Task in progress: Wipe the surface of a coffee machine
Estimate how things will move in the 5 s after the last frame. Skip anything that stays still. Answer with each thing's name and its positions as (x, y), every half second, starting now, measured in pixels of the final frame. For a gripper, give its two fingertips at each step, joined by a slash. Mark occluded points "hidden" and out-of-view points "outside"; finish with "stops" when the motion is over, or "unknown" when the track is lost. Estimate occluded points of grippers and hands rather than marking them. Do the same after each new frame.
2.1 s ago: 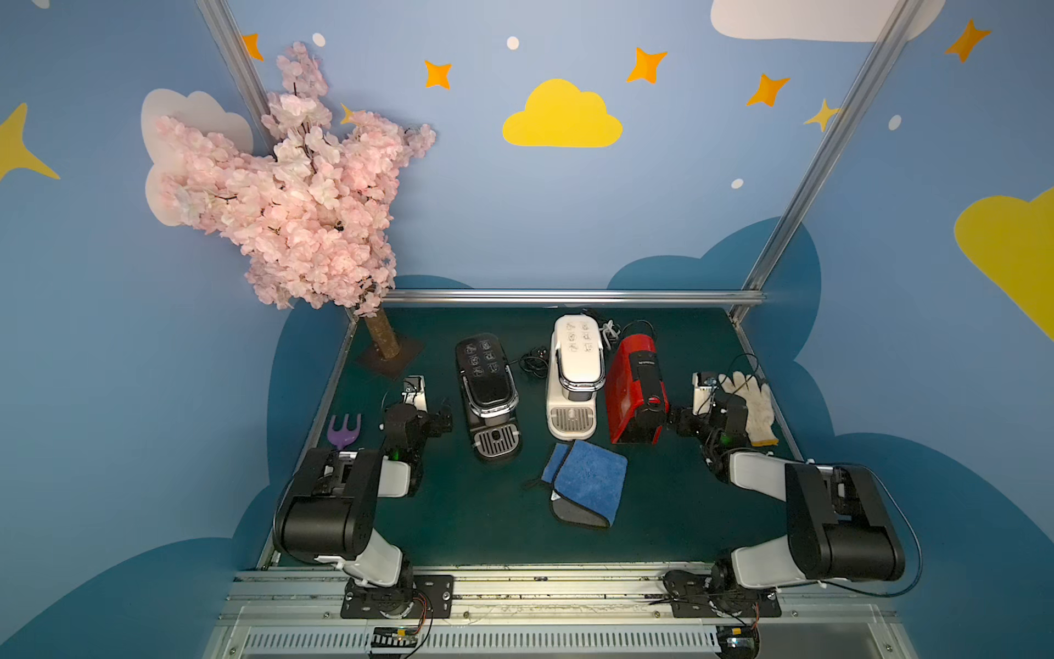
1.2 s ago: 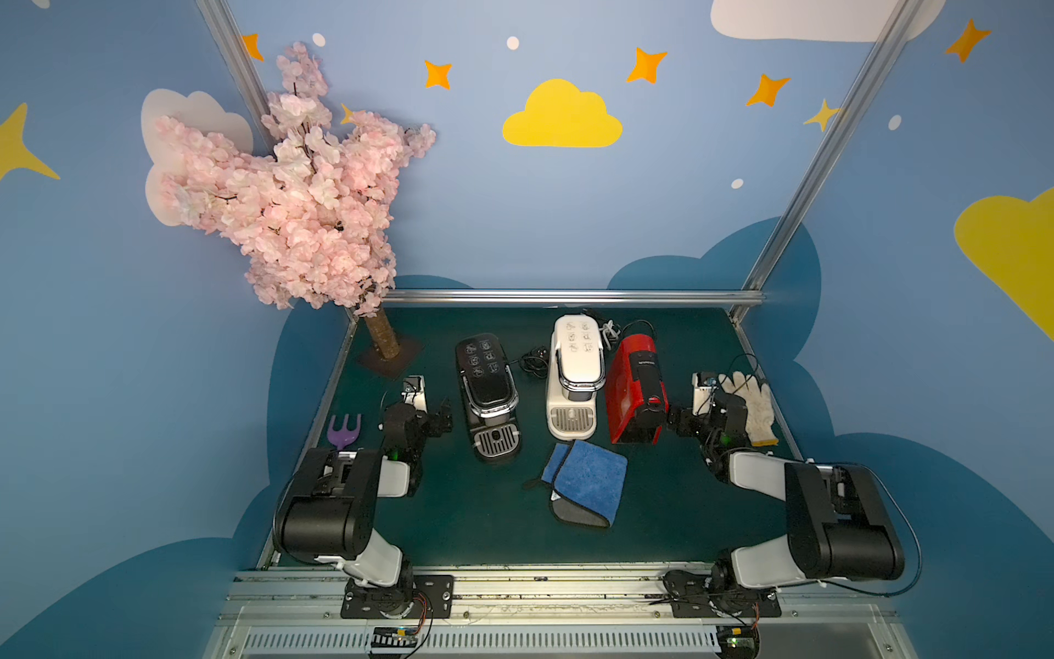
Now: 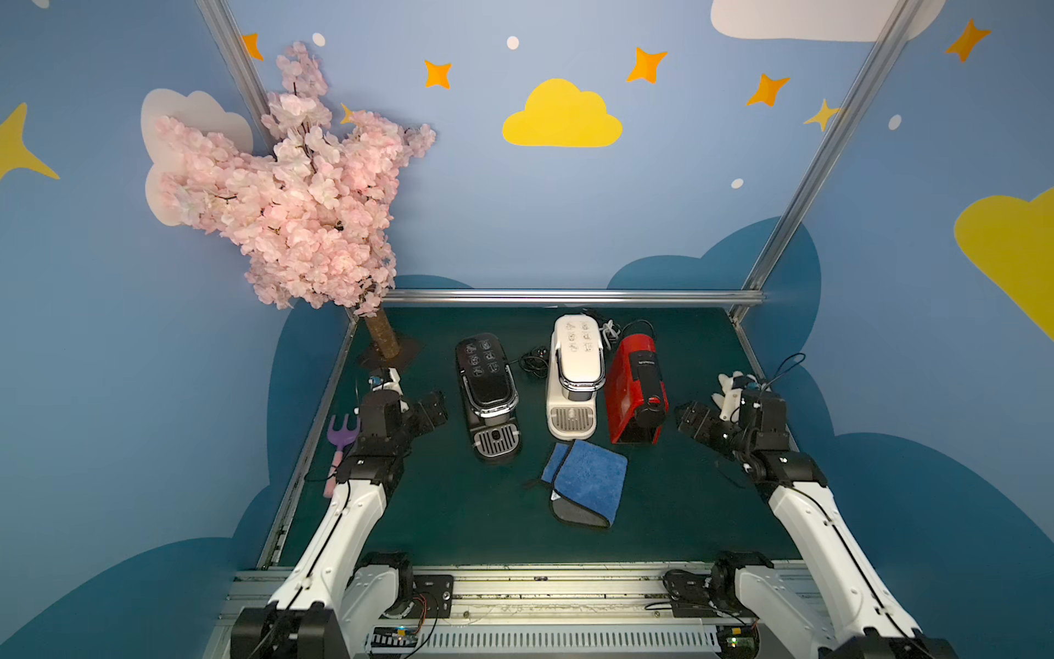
blue cloth: (585, 483) (585, 483) (583, 482) (579, 477) (604, 463) (633, 436) (663, 410) (686, 389) (680, 387) (674, 386) (670, 390)
left gripper: (446, 418)/(440, 394) (476, 452)/(467, 430) (509, 474)/(501, 452) (528, 477)/(523, 456) (522, 474)/(517, 452) (513, 470)/(508, 448) (503, 466)/(498, 445) (495, 462)/(490, 441) (493, 458)/(488, 437) (491, 454)/(486, 434) (490, 447)/(484, 428)
right gripper: (677, 428)/(683, 404) (628, 474)/(636, 453) (593, 487)/(599, 468) (601, 482)/(602, 471) (618, 468)/(618, 459) (647, 443)/(647, 434) (675, 417)/(675, 408) (697, 396)/(697, 386) (689, 389)/(689, 379) (681, 382)/(681, 373) (676, 381)/(676, 373)

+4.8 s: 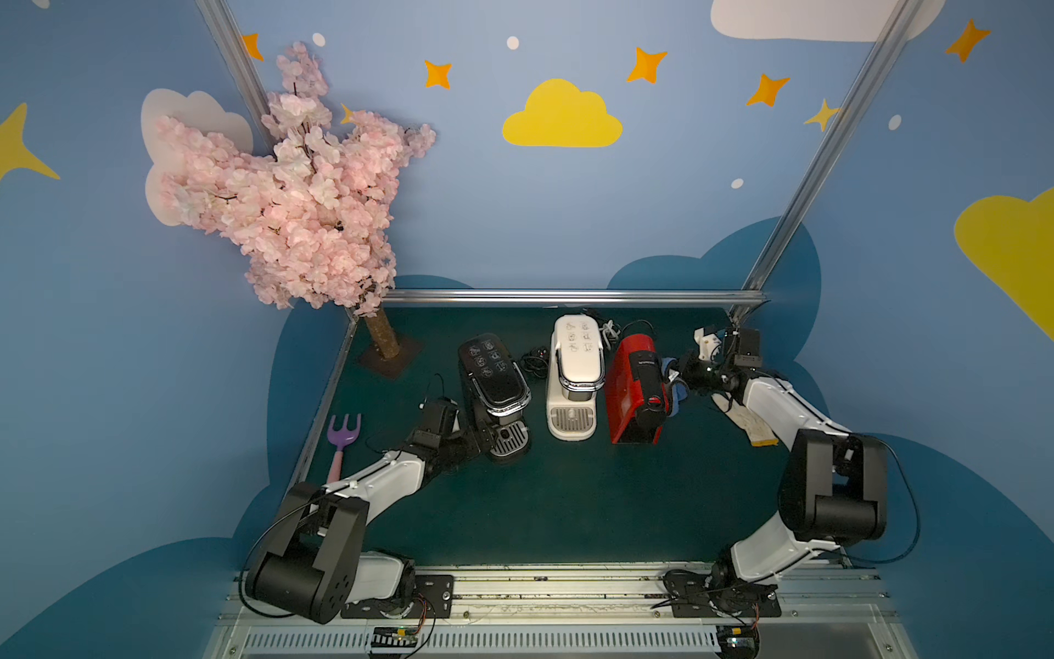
blue cloth: (670, 386) (669, 398) (669, 407) (660, 410) (664, 405) (664, 394) (664, 406) stops
left gripper: (489, 451)/(484, 432) (490, 440)/(484, 422) (484, 433)/(479, 414) (469, 433)/(464, 414) (491, 446)/(484, 425) (502, 470)/(497, 448) (551, 468)/(549, 448) (577, 470)/(576, 450) (556, 463)/(549, 443) (521, 429)/(509, 413) (492, 420)/(479, 406)
right gripper: (677, 377)/(677, 369) (676, 387)/(676, 379) (674, 394)/(674, 386) (664, 395)/(664, 387) (670, 394)/(670, 386) (669, 385)/(669, 377) (665, 394)/(665, 386) stops

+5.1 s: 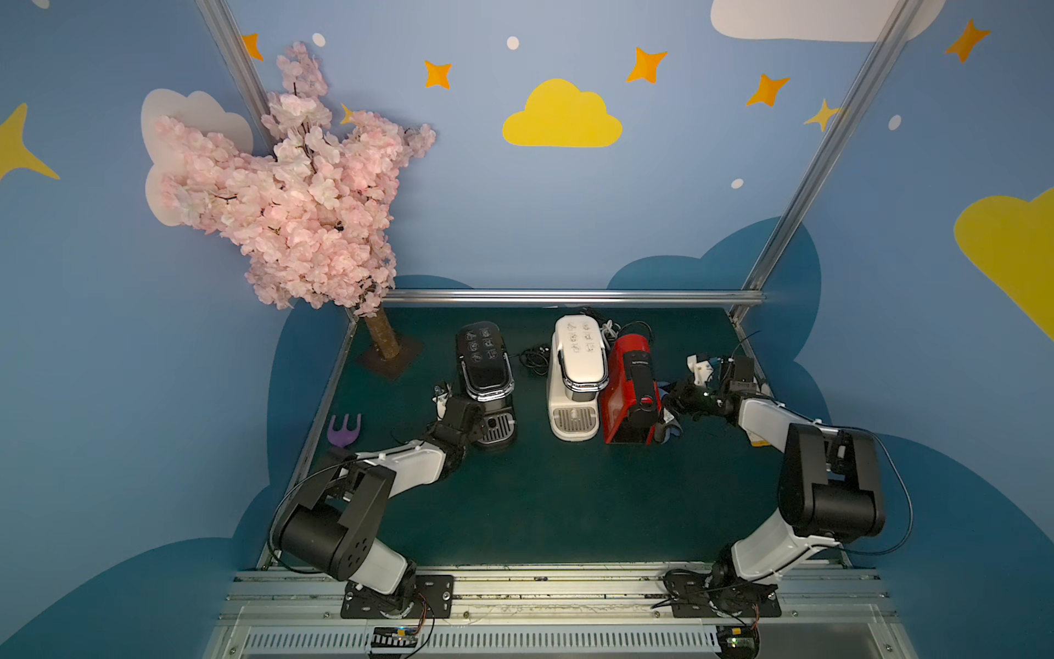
blue cloth: (664, 414) (664, 414) (664, 414) (664, 414) (664, 414) (664, 414) (666, 412) (678, 407) (690, 398) (687, 388) (684, 389)
left gripper: (486, 420)/(473, 405) (465, 420)/(453, 405) (484, 446)/(477, 426) (549, 485)/(554, 465) (597, 476)/(604, 454) (623, 458)/(623, 440) (627, 450)/(627, 434) (643, 445)/(639, 429) (652, 448)/(649, 431) (653, 458)/(652, 440) (650, 463)/(651, 444)
right gripper: (667, 400)/(667, 392) (667, 400)/(667, 392) (667, 400)/(667, 392) (667, 400)/(667, 392) (667, 400)/(667, 392) (667, 400)/(667, 392) (671, 400)/(671, 392) (681, 399)/(682, 391) (693, 394)/(694, 386) (691, 386)/(693, 378) (687, 383)/(689, 375)

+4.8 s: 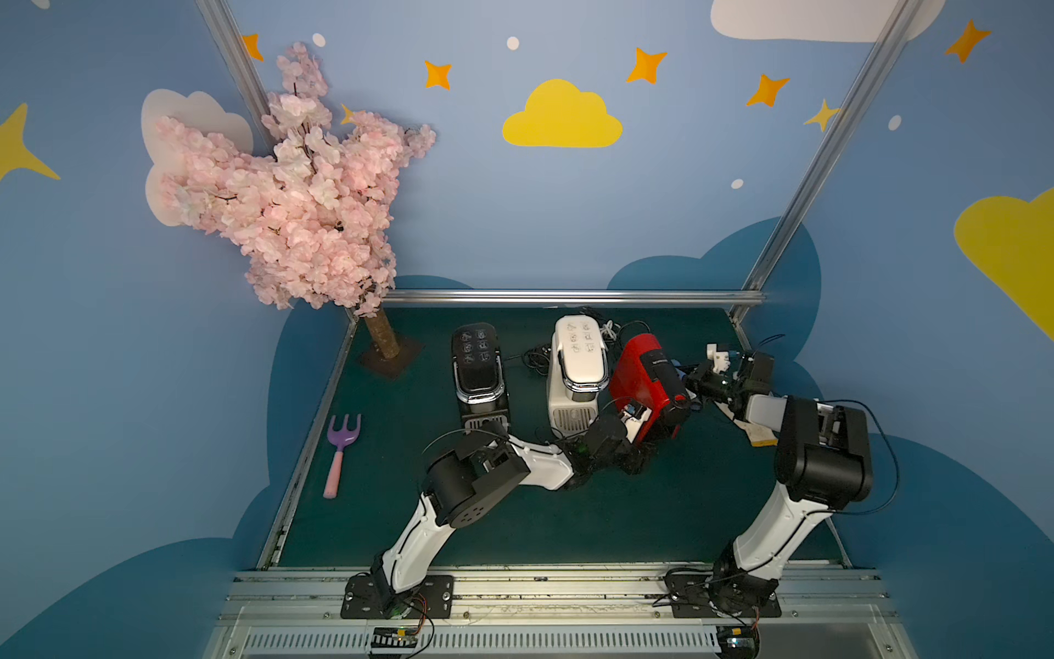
blue cloth: (680, 390) (690, 386) (700, 381) (663, 366) (634, 364) (625, 369) (621, 379) (620, 398) (619, 415) (621, 415) (625, 401)
left gripper: (654, 460)/(654, 442) (645, 468)/(648, 448) (636, 476)/(642, 455) (620, 479)/(627, 459) (604, 474)/(611, 454) (593, 473)/(600, 452) (588, 472)/(593, 450) stops
right gripper: (683, 384)/(685, 376) (692, 382)/(695, 373) (701, 379)/(705, 371) (662, 364)/(664, 356) (631, 361)/(631, 353) (622, 369)/(622, 360) (614, 381)/(614, 372) (612, 396)/(612, 388) (610, 410)/(610, 402) (616, 411)/(616, 403) (619, 400)/(619, 392)

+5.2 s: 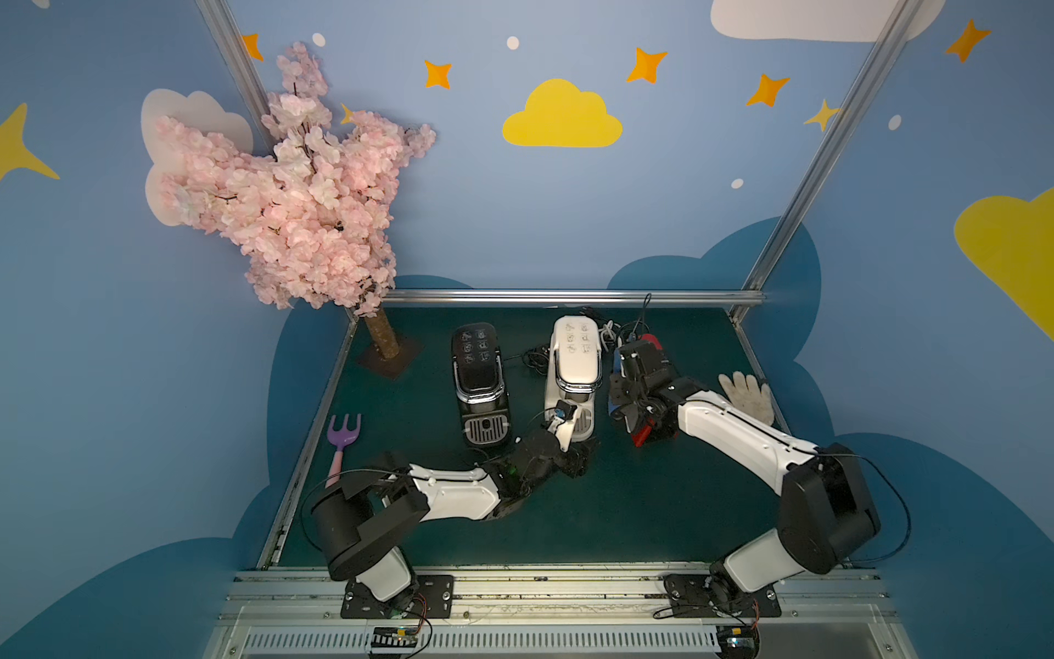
blue cloth: (626, 392) (613, 402) (619, 431) (631, 419) (645, 385) (667, 361) (662, 359) (657, 343) (645, 333) (631, 322) (617, 312)
right gripper: (618, 394)/(618, 386) (605, 399)/(605, 391) (611, 424)/(611, 416) (633, 417)/(633, 409) (658, 393)/(658, 384) (682, 372)/(682, 363) (672, 364)/(672, 356) (664, 349)/(664, 341) (652, 336)/(652, 328) (638, 322)/(638, 314) (626, 305)/(627, 297)

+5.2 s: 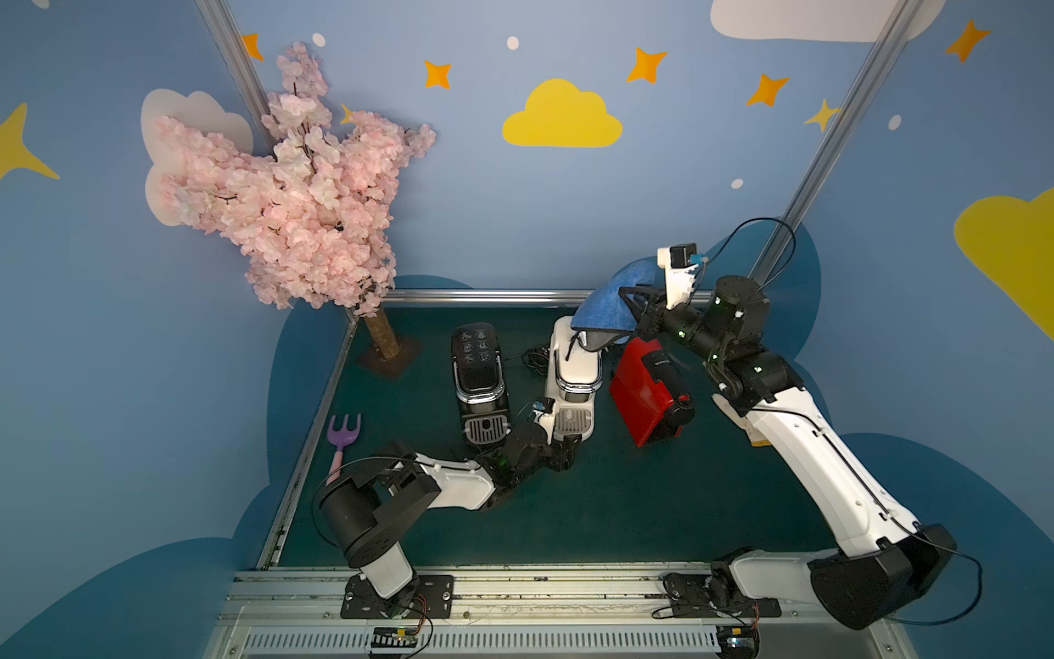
blue cloth: (611, 308) (587, 327) (570, 325) (570, 316) (571, 330) (564, 348) (561, 332) (572, 322) (583, 334) (584, 350) (583, 364)
right gripper: (621, 298)/(624, 290) (594, 322)/(595, 314) (577, 331)/(577, 323) (576, 323)/(576, 314) (581, 339)/(581, 330) (574, 354)/(574, 346) (569, 337)/(569, 329) (584, 325)/(584, 316) (596, 336)/(596, 328) (594, 352)/(594, 344) (590, 364)/(590, 356)

